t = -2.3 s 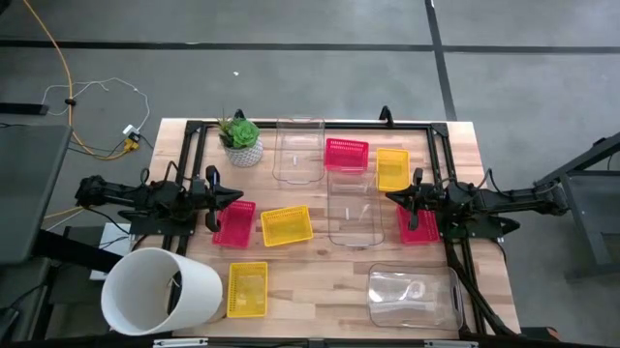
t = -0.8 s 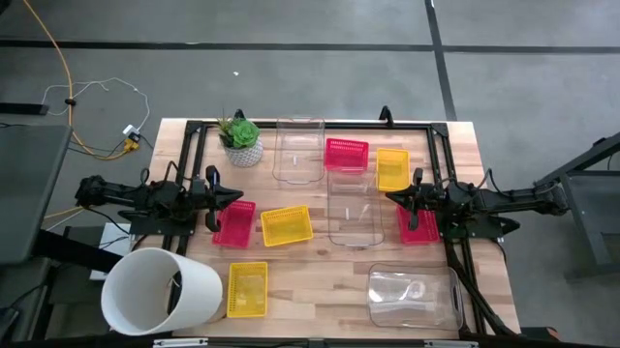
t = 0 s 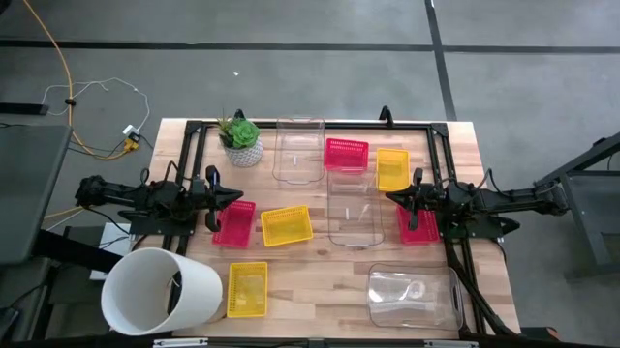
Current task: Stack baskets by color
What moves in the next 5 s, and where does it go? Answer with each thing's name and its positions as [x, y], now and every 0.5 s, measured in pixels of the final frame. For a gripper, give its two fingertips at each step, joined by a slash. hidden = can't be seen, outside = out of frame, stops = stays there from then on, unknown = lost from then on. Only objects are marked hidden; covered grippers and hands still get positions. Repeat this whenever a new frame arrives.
pink plastic basket: [346, 156] [346, 156] [346, 156] [346, 156] [346, 156] [346, 157] [347, 159] [350, 158] [359, 153] [368, 149] [383, 175]
clear plastic container: [299, 151] [299, 151] [299, 151] [299, 151] [299, 151] [299, 151] [299, 151] [297, 150] [292, 149] [286, 148] [285, 148]
robot's right gripper: [385, 195]/[385, 195] [385, 195]/[385, 195] [385, 195]/[385, 195] [402, 177]/[402, 177] [383, 138]/[389, 133] [353, 141]/[364, 135] [352, 149]/[362, 143] [352, 148]/[359, 142] [360, 147]/[360, 146] [386, 141]/[386, 141] [411, 171]/[411, 171]

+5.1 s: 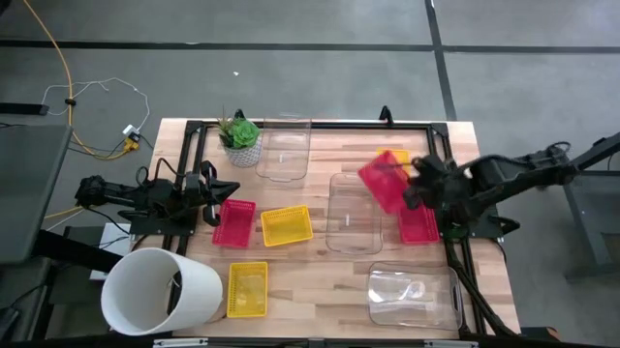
pink plastic basket: [387, 182] [399, 211] [399, 216] [380, 210] [382, 199] [381, 141] [402, 178] [409, 216] [410, 217] [412, 216] [413, 213]
robot's right gripper: [409, 182]/[409, 182] [422, 210]/[422, 210] [419, 217]/[419, 217] [405, 211]/[405, 211] [400, 201]/[400, 201] [408, 129]/[408, 129] [424, 186]/[424, 186] [432, 214]/[432, 214] [436, 223]/[436, 223] [429, 214]/[429, 214] [435, 215]/[435, 215]

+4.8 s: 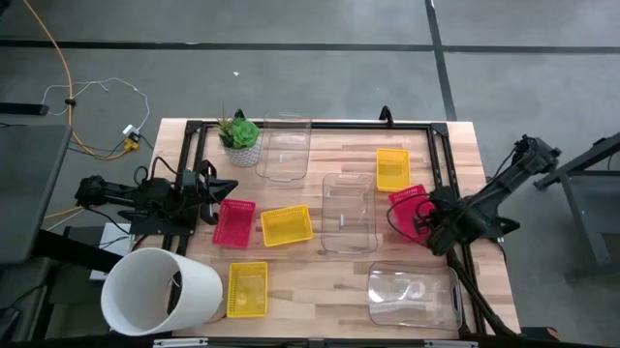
robot's left gripper: [238, 183]/[238, 183] [237, 183]/[237, 183] [237, 183]/[237, 183] [237, 183]/[237, 183] [237, 185]/[237, 185] [233, 186]/[233, 187] [250, 188]/[249, 191] [264, 195]/[264, 204] [255, 192]/[259, 203] [226, 206]/[234, 213] [219, 212]/[228, 220]
robot's right gripper: [434, 214]/[434, 214] [435, 215]/[435, 215] [432, 218]/[440, 216] [422, 214]/[433, 211] [387, 205]/[395, 198] [348, 199]/[351, 190] [349, 191]/[351, 179] [347, 193]/[349, 181] stops

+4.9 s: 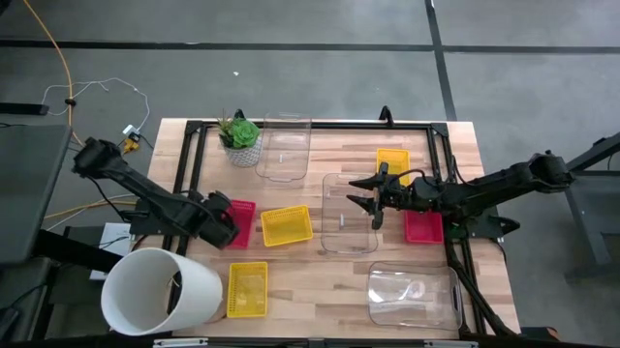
pink plastic basket: [233, 223] [233, 223] [235, 223] [229, 212] [253, 189] [279, 177] [292, 173] [297, 174] [302, 175] [312, 173] [338, 174]
robot's left gripper: [219, 213]/[227, 220] [219, 212]/[227, 219] [219, 212]/[225, 216] [218, 204]/[218, 204] [239, 175]/[239, 175] [264, 164]/[264, 164] [281, 169]/[281, 169] [284, 175]/[284, 175] [285, 175]/[286, 175] [298, 179]/[305, 185] [273, 188]/[282, 199]
robot's right gripper: [347, 195]/[348, 184] [346, 196]/[348, 185] [346, 196]/[348, 185] [346, 196]/[348, 185] [347, 194]/[349, 183] [339, 186]/[343, 177] [317, 179]/[325, 170] [315, 178]/[323, 170] [318, 174]/[319, 173] [324, 168]/[325, 168] [350, 164]/[350, 164]

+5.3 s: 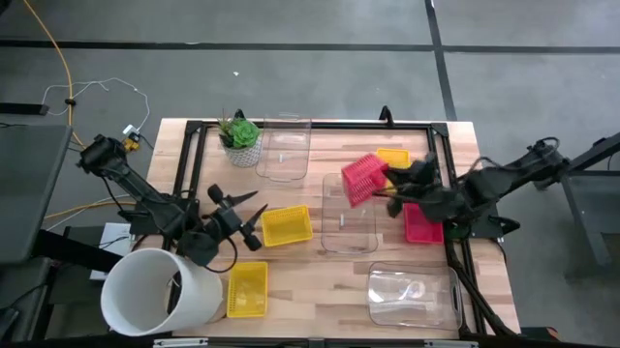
pink plastic basket: [365, 180] [378, 196] [391, 211] [401, 219] [410, 221] [418, 223] [423, 218] stops
robot's left gripper: [259, 191]/[267, 203] [261, 195]/[269, 208] [262, 196]/[269, 209] [262, 196]/[270, 209] [263, 198]/[271, 211] [269, 195]/[276, 208] [271, 191]/[278, 204] [272, 193]/[279, 206] stops
robot's right gripper: [383, 170]/[383, 170] [408, 210]/[408, 210] [410, 204]/[410, 204] [409, 204]/[409, 204] [441, 246]/[441, 246] [432, 211]/[432, 211] [439, 207]/[439, 207] [438, 203]/[438, 203] [438, 204]/[439, 203] [433, 212]/[445, 209] [410, 208]/[420, 205]

